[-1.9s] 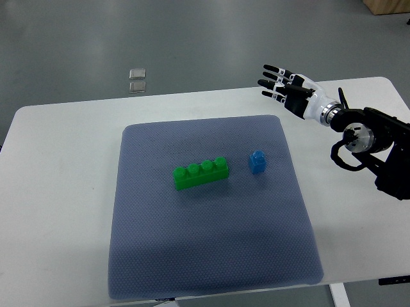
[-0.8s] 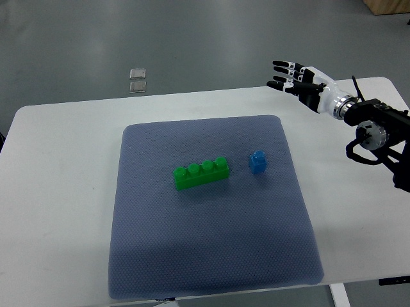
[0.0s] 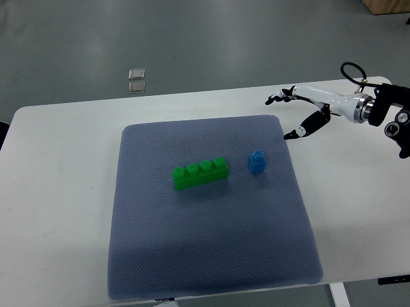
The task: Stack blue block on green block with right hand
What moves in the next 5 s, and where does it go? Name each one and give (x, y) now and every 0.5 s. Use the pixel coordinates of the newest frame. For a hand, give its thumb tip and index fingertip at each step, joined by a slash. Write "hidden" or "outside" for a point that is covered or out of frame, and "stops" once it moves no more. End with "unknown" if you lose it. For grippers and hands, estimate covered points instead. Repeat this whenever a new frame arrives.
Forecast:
small blue block: (258, 162) (258, 162) (258, 162) (258, 162) (258, 162) (258, 162) (258, 162) (254, 152) (236, 134) (212, 151) (204, 157)
white and black robot hand: (284, 138)/(266, 104) (277, 149)/(259, 117) (270, 161)/(251, 131) (263, 172)/(244, 144) (263, 171)/(244, 148) (262, 170)/(244, 151) (262, 169)/(244, 151) (258, 159)/(242, 142) (240, 143)/(223, 125) (217, 160)/(196, 142) (210, 164)/(189, 148)

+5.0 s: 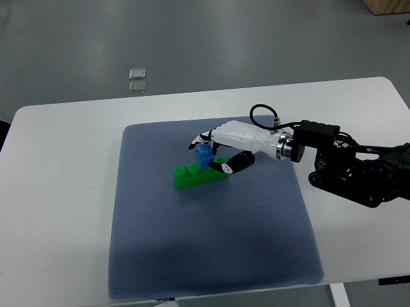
small blue block: (204, 157) (205, 159) (205, 161) (205, 162) (203, 164) (201, 167) (200, 166) (203, 164) stops
white and black robot hand: (209, 164)/(189, 148) (210, 166)/(190, 150) (210, 168)/(190, 152) (210, 168)/(190, 153) (209, 171)/(189, 156) (207, 172)/(187, 158) (205, 173)/(187, 158) (207, 171)/(188, 156) (210, 175)/(188, 156) (212, 175)/(186, 149) (218, 150)/(197, 116)

